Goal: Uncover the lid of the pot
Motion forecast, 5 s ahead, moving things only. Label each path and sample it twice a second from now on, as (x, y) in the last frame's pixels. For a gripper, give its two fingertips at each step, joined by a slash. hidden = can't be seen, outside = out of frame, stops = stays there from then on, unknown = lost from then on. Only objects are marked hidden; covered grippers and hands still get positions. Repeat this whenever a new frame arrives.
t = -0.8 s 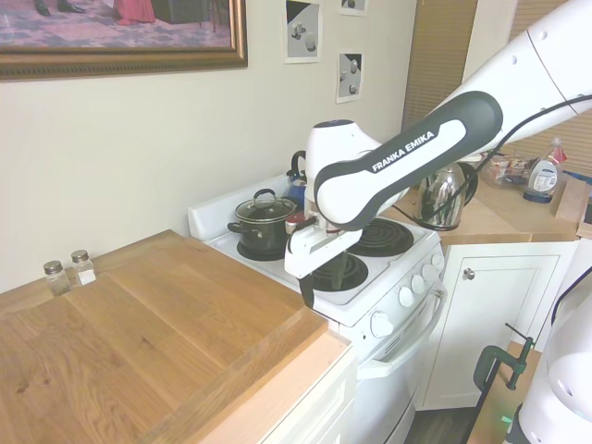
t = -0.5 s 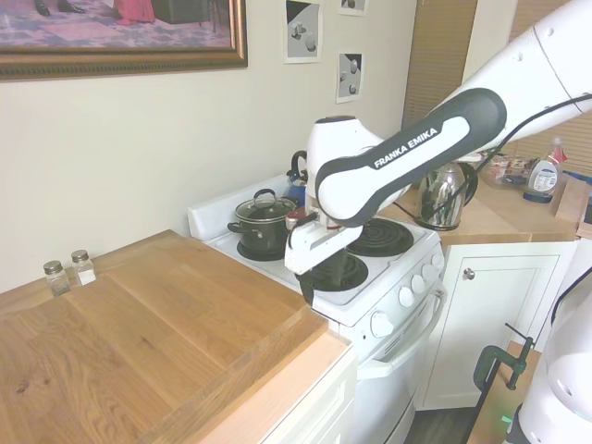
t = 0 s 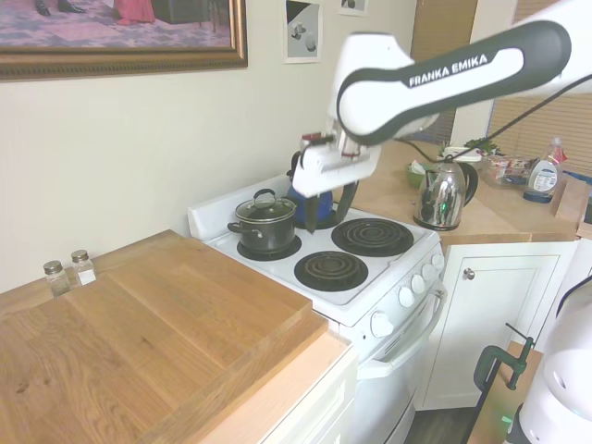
glass lid with black handle: (265, 207) (265, 207) (265, 207) (265, 207) (265, 207) (265, 207) (265, 207) (265, 206) (259, 198) (238, 204) (233, 261)
robot gripper: (311, 232)/(338, 221) (289, 181)/(310, 171) (279, 187)/(293, 174) (270, 196)/(280, 182) (263, 204)/(271, 192) (263, 201)/(269, 193) (263, 199)/(266, 194) (265, 197)/(266, 193) (259, 189)/(261, 185) (238, 193)/(241, 189) (231, 249)/(234, 244)

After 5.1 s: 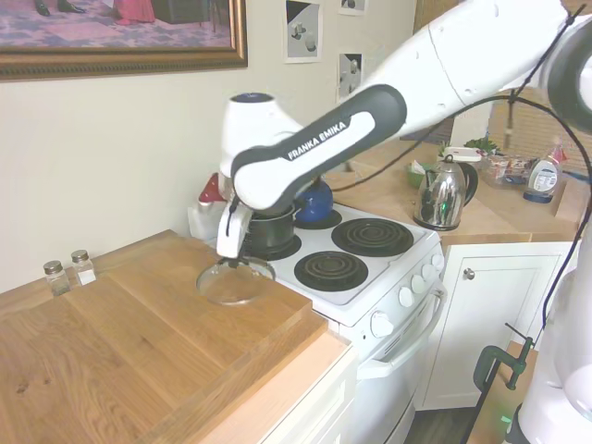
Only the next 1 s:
glass lid with black handle: (236, 279) (251, 313) (254, 313)
robot gripper: (232, 267)/(235, 263) (251, 301)/(254, 296) (253, 301)/(259, 293)

